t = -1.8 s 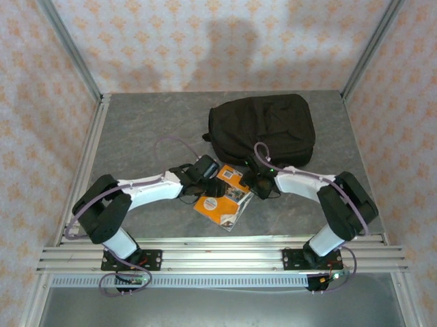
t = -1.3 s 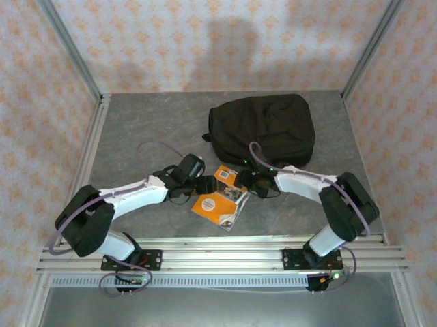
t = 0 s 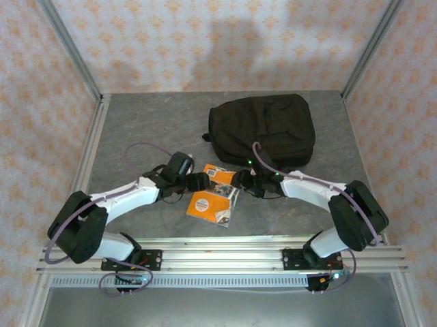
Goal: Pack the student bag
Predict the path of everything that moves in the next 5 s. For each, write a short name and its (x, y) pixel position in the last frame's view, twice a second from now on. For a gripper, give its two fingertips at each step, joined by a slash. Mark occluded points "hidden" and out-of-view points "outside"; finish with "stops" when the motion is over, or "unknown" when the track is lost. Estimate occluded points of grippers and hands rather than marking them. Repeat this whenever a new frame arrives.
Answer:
orange book: (214, 194) (214, 194) (215, 194) (215, 195) (213, 195) (212, 196) (212, 196) (216, 195) (221, 195) (225, 192) (219, 183)
robot's left gripper: (193, 184)/(207, 182) (194, 187)/(207, 185) (196, 189)/(209, 186) (203, 187)/(214, 183) (205, 190)/(216, 185) (191, 190)/(204, 186) (193, 190)/(204, 186) (205, 190)/(216, 187) (207, 191)/(218, 188) (194, 185)/(206, 178) (176, 199)/(184, 183)
robot's right gripper: (233, 184)/(245, 189) (230, 190)/(238, 195) (230, 191)/(238, 195) (230, 191)/(239, 195) (231, 191)/(239, 195) (231, 191)/(239, 195) (231, 191)/(238, 196) (230, 191)/(238, 195) (232, 190)/(237, 193) (232, 185)/(234, 186) (231, 174)/(232, 176)

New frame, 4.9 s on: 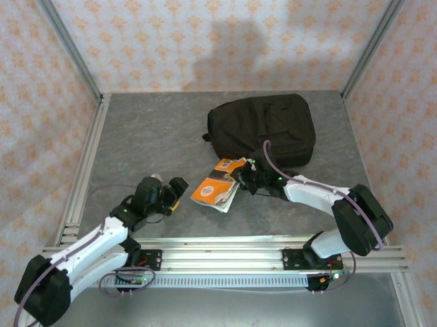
orange book: (220, 184) (218, 177) (215, 174) (204, 170) (204, 173) (207, 173) (212, 174) (217, 181) (222, 187) (225, 186) (222, 176)
robot's left gripper: (178, 199)/(187, 185) (180, 192)/(185, 176) (190, 182)/(193, 175) (180, 165)/(181, 164) (184, 158)/(186, 158) (193, 170)/(194, 171) (191, 166)/(192, 167) (193, 161)/(198, 170) (200, 185)/(202, 193) (196, 181)/(199, 192) (199, 180)/(199, 182)
robot's right gripper: (231, 176)/(233, 178) (230, 169)/(231, 171) (225, 166)/(226, 168) (225, 162)/(233, 176) (241, 155)/(259, 154) (234, 161)/(249, 147) (235, 159)/(236, 157) (243, 166)/(243, 165) (253, 179)/(253, 178) (257, 175)/(257, 174) (255, 167)/(256, 166)

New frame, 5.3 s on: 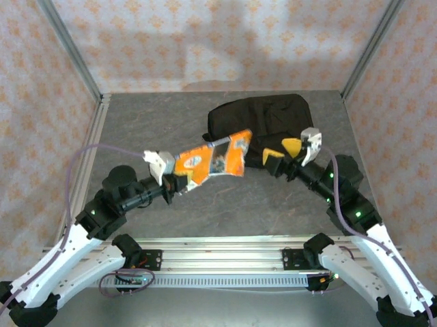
orange book: (212, 160) (165, 144) (161, 147) (157, 149) (155, 148) (153, 147) (156, 148) (170, 147) (187, 139) (199, 136) (210, 131)
black backpack: (262, 131) (262, 131) (262, 132) (258, 136) (250, 144) (245, 149) (245, 149) (247, 148) (254, 148) stops
robot's left gripper: (191, 168)/(192, 170) (155, 155)/(157, 155) (149, 159)/(151, 159) (149, 161)/(151, 161) (147, 161)/(149, 161) (144, 161)/(146, 160) (147, 161)/(149, 161) (158, 158)/(159, 157) (183, 149)/(184, 148) (198, 143)/(199, 142) (209, 140)/(210, 139)
robot's right gripper: (265, 150)/(281, 141) (251, 122)/(268, 123) (233, 142)/(238, 142) (232, 173)/(233, 172) (220, 168)/(232, 165) (231, 142)/(254, 136) (241, 141)/(241, 141) (255, 130)/(255, 130) (255, 133)/(255, 133) (248, 129)/(262, 133) (227, 116)/(247, 119)

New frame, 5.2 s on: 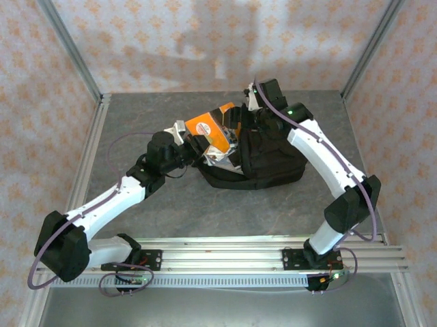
orange book: (214, 131) (215, 131) (219, 137) (222, 143) (233, 149) (247, 152) (248, 155) (247, 156) (246, 157) (247, 157) hidden
pale blue book: (227, 161) (227, 161) (230, 162) (234, 163) (236, 164) (235, 166) (234, 166) (234, 166) (234, 167) stops
robot's left gripper: (210, 141)/(211, 140) (211, 141)/(211, 140) (198, 142)/(199, 141) (211, 151)/(212, 150) (231, 151)/(232, 150) (250, 156)/(257, 150) (222, 149)/(235, 140) (180, 151)/(193, 143) (184, 157)/(197, 151) (198, 152)/(212, 147) (198, 151)/(215, 144)
robot's right gripper: (227, 121)/(246, 122) (243, 125)/(251, 126) (254, 115)/(254, 115) (255, 115)/(256, 115) (251, 116)/(251, 116) (248, 121)/(248, 121) (250, 125)/(250, 125) (245, 137)/(245, 138) (227, 167)/(241, 165) (260, 151)/(277, 155) (238, 163)/(257, 162)

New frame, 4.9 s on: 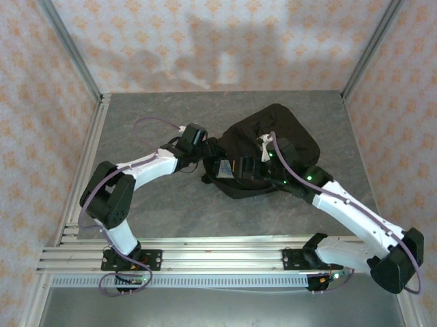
black backpack: (262, 153) (262, 153) (241, 144) (223, 137) (217, 136) (225, 140) (237, 147) (244, 151) stops
pale blue book: (234, 169) (234, 169) hidden hidden (210, 166) hidden hidden hidden hidden hidden hidden
robot's left gripper: (198, 152)/(215, 145) (205, 152)/(209, 150) (217, 179)/(217, 179) (245, 191)/(249, 191) (184, 153)/(198, 150) (170, 157)/(184, 153) (174, 161)/(188, 157) (170, 165)/(179, 158) (193, 163)/(203, 155) (211, 150)/(214, 147) (212, 144)/(212, 144)
robot's right gripper: (237, 164)/(257, 163) (289, 162)/(296, 167) (288, 166)/(294, 172) (258, 128)/(271, 135) (241, 145)/(258, 156) (256, 166)/(256, 166) (278, 152)/(292, 159) (230, 156)/(241, 152) (231, 161)/(244, 158) (236, 165)/(247, 163) (233, 166)/(240, 165)

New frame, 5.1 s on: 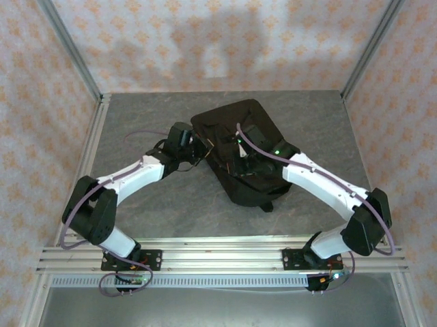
robot's right gripper: (232, 168)/(239, 167) (230, 172)/(232, 172) (230, 175)/(233, 175) (234, 182)/(236, 182) (233, 181)/(238, 182) (219, 180)/(229, 182) (211, 172)/(220, 175) (212, 171)/(220, 173) (220, 174)/(220, 174) (214, 176)/(222, 179) (214, 177)/(219, 179)

